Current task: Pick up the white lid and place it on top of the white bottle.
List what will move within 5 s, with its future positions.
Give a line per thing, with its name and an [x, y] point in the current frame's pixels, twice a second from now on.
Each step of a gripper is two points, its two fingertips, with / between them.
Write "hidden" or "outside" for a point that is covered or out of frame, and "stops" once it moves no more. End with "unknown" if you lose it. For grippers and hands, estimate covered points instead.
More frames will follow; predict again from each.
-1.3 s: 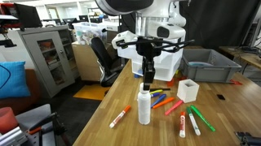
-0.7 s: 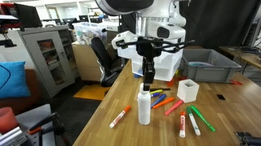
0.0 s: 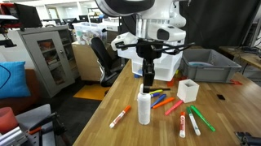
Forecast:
black robot gripper: [146, 92]/[147, 83] [145, 96]/[147, 83] [147, 95]/[147, 81] [150, 90]/[149, 82] [152, 89]/[151, 85] [154, 90]/[153, 87] [152, 81]/[152, 79] [148, 78]/[147, 76] [144, 78]/[144, 76] [142, 78]/[142, 75] [142, 81]/[142, 78]

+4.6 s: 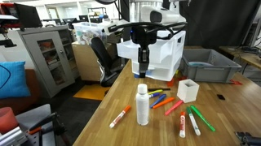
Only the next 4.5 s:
black robot gripper: [142, 77]/[142, 75] [142, 81]/[142, 79] [143, 83]/[143, 81] [144, 85]/[144, 83] [145, 86]/[145, 84] [145, 87]/[145, 85] [144, 87]/[144, 85] [142, 89]/[143, 84] [141, 90]/[143, 81] [139, 86]/[142, 74]

